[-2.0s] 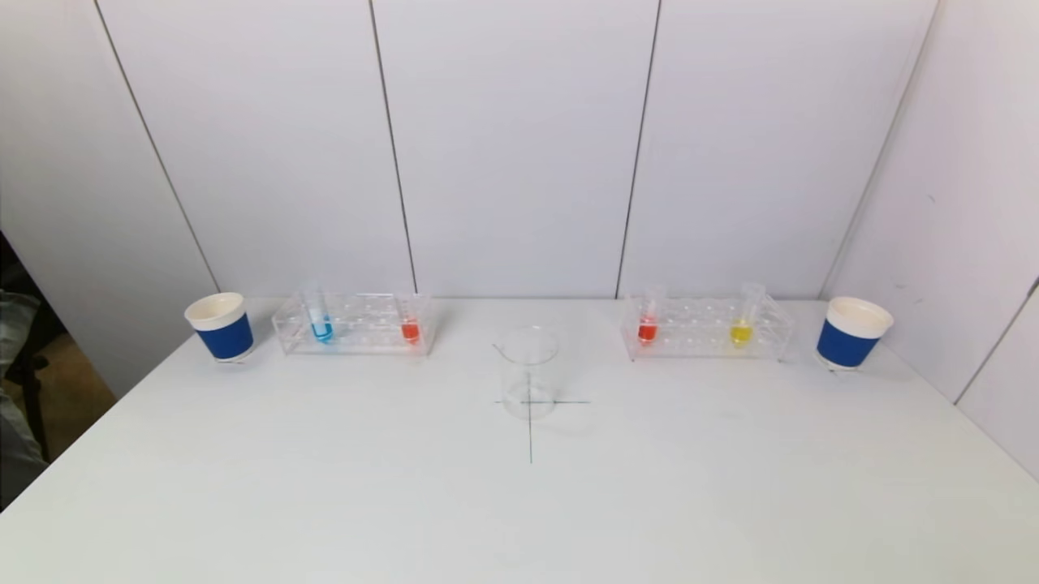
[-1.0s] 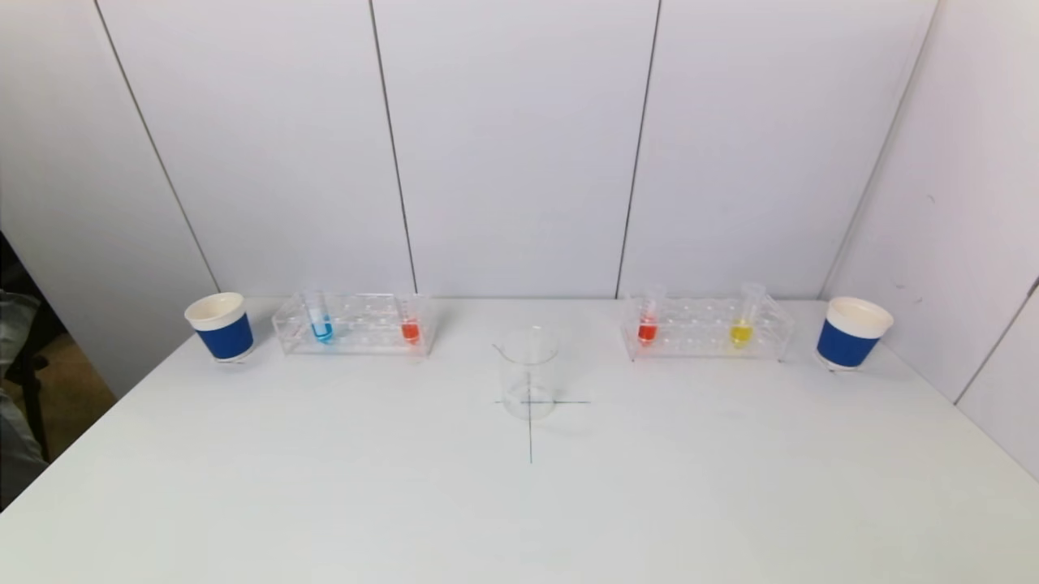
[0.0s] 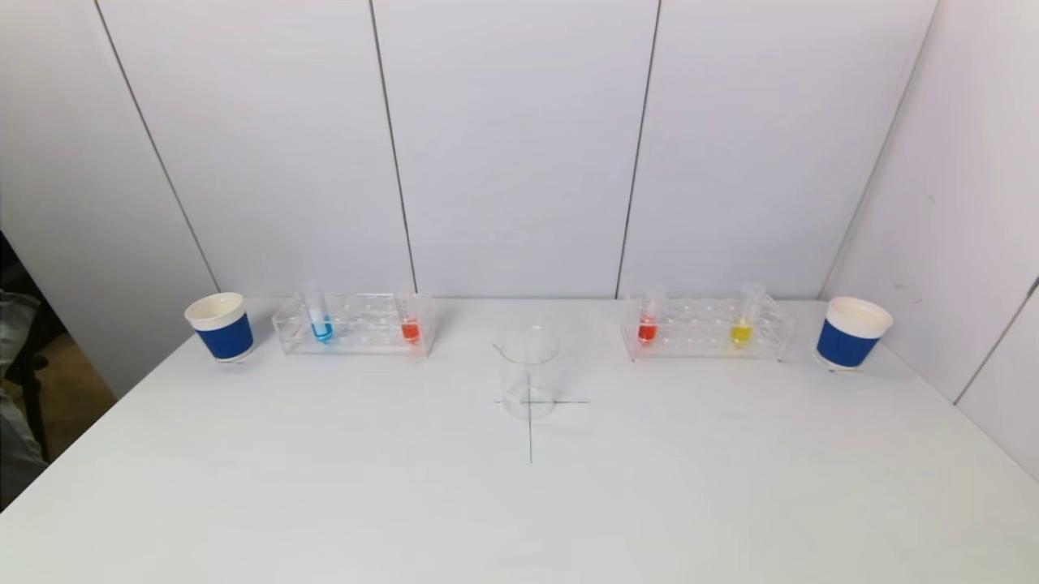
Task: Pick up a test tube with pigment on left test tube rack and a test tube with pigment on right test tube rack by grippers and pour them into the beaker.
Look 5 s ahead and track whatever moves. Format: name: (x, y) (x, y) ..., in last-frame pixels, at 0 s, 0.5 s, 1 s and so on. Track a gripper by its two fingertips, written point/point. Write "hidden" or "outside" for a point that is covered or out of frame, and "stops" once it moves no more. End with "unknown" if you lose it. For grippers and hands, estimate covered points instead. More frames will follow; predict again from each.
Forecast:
robot's right gripper: outside outside (997, 253)/outside (812, 255)/(883, 232) (736, 260)/(807, 244) (700, 282)/(768, 267) (676, 297)/(742, 285) (661, 296)/(724, 286) (648, 297)/(708, 288) (640, 299)/(699, 290) (634, 299)/(692, 292)

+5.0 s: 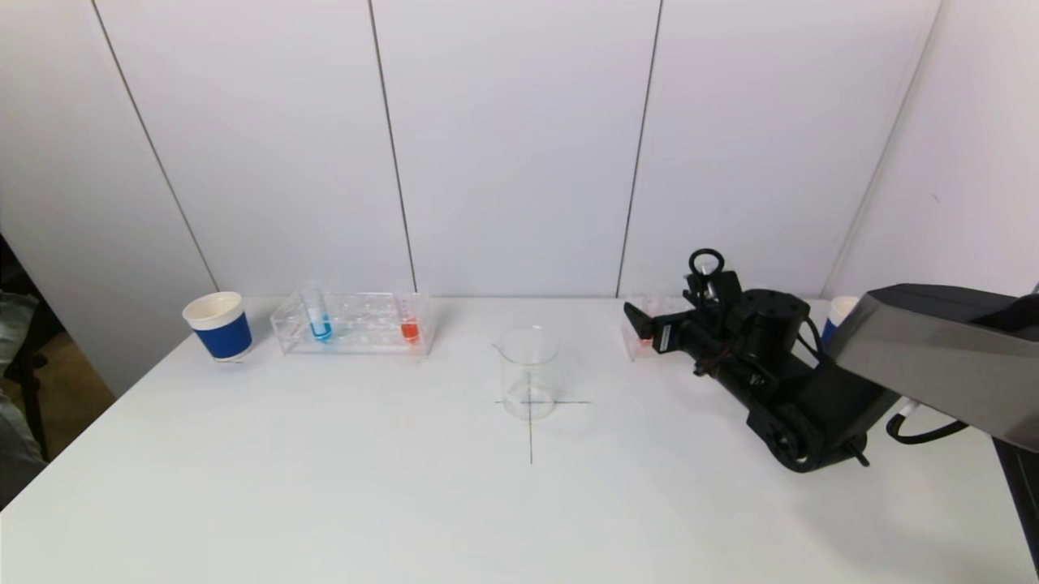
robot's right gripper: (634, 299)/(692, 292) (631, 298)/(688, 291) (633, 297)/(690, 291) (634, 296)/(691, 290) (629, 292)/(686, 286) (627, 293)/(683, 287) (625, 295)/(682, 288) (625, 295)/(681, 288) (628, 295)/(679, 289) (646, 292)/(661, 291) (647, 291)/(661, 289)

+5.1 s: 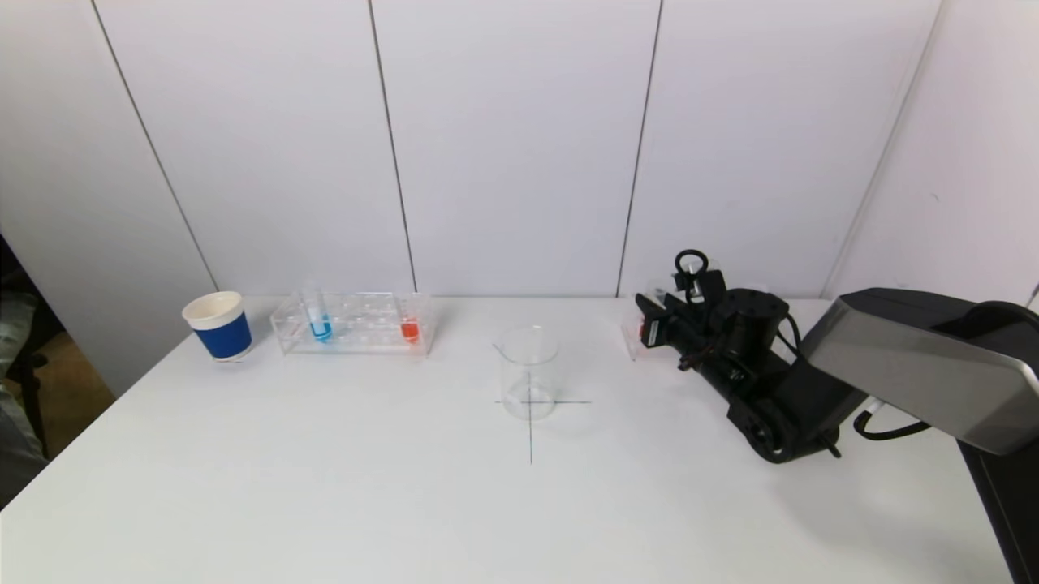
test tube with red liquid: (653, 315) (656, 303) (659, 290) (669, 263) (678, 236) (688, 209) (710, 181) (709, 184) (723, 216) (727, 231) (722, 241)
robot's right gripper: (647, 291)/(661, 289) (649, 285)/(664, 284) (654, 269)/(669, 267) (665, 239)/(680, 238) (668, 207)/(686, 204) (680, 179)/(699, 174) (698, 147)/(720, 139) (691, 151)/(716, 138) (704, 190)/(729, 173) (709, 211)/(732, 195) (701, 218)/(723, 200)

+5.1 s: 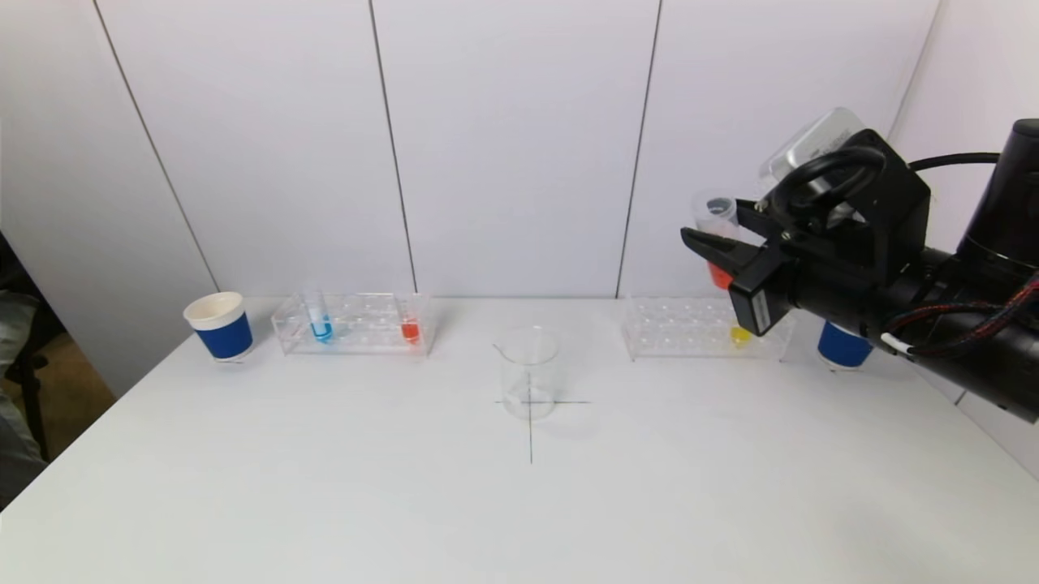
test tube with red liquid: (721, 242) (700, 257) (677, 273) (640, 290) (618, 305) (598, 307) (586, 307) (584, 303) (579, 293) (583, 286) (585, 286)
robot's right gripper: (699, 220)/(721, 202) (678, 238)/(698, 219) (654, 257)/(670, 237) (620, 278)/(634, 260) (601, 298)/(615, 281) (585, 299)/(598, 283) (571, 304)/(582, 287) (561, 297)/(572, 281) (554, 286)/(565, 269) (566, 276)/(575, 258) (562, 278)/(570, 261)

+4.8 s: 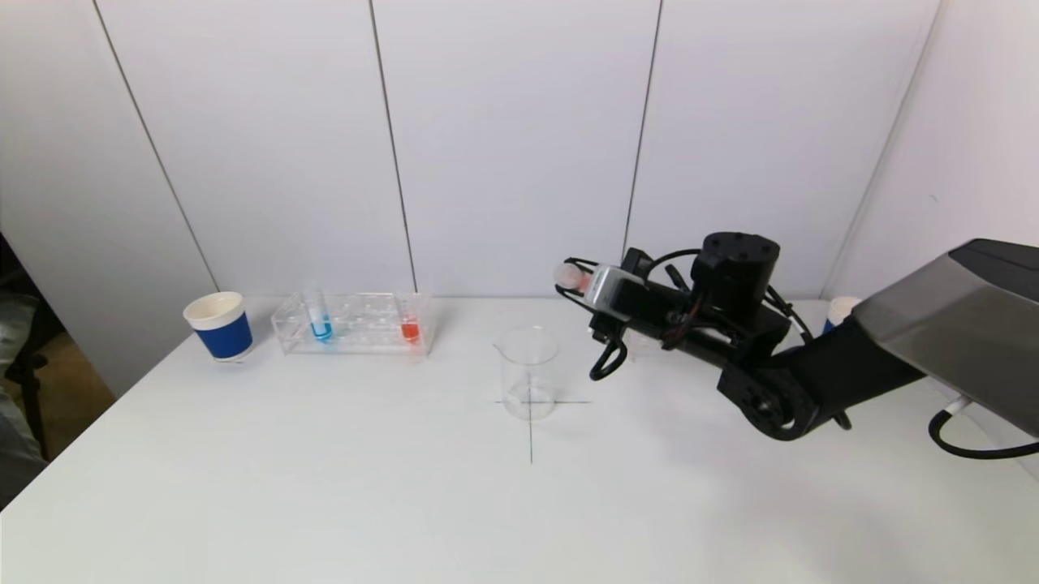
test tube with red liquid: (588, 284) (582, 290) (573, 297) (566, 300) stops
robot's right gripper: (564, 275)/(573, 257) (558, 283)/(565, 266) (549, 291)/(556, 273) (543, 297)/(548, 279) stops

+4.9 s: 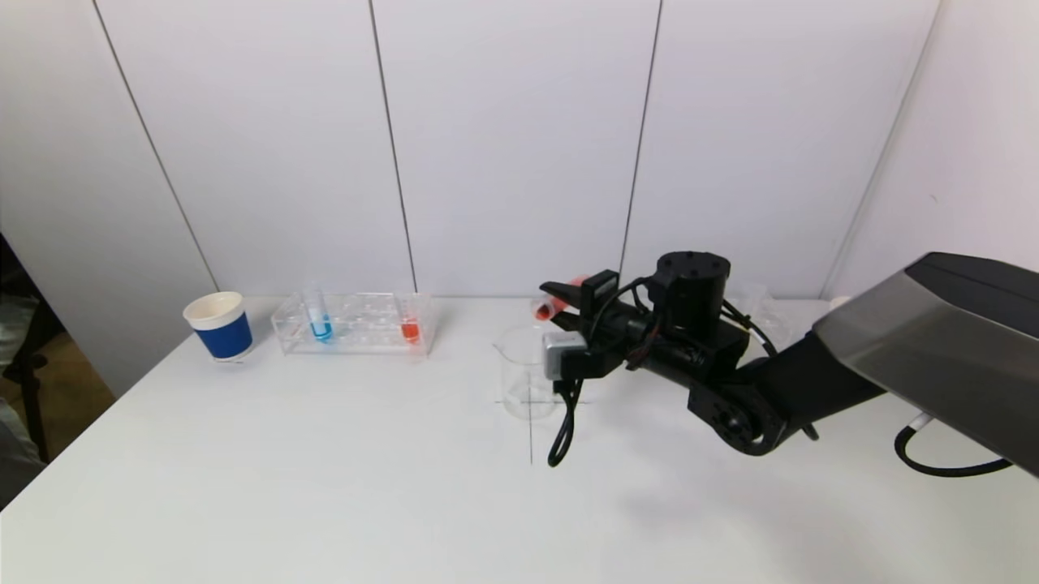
test tube with red liquid: (560, 298) (560, 302) (560, 303) (560, 303) (559, 301) (558, 300) (557, 303) (556, 303) (555, 299) (558, 279) (567, 261)
robot's right gripper: (547, 299)/(548, 282) (547, 305)/(546, 288) (548, 307)/(547, 290) (550, 306)/(548, 290) (547, 302)/(544, 286) (547, 304)/(543, 289) (547, 303)/(542, 289) (544, 307)/(538, 292) (545, 303)/(540, 287) (544, 274)/(546, 255) (566, 239)/(577, 220)

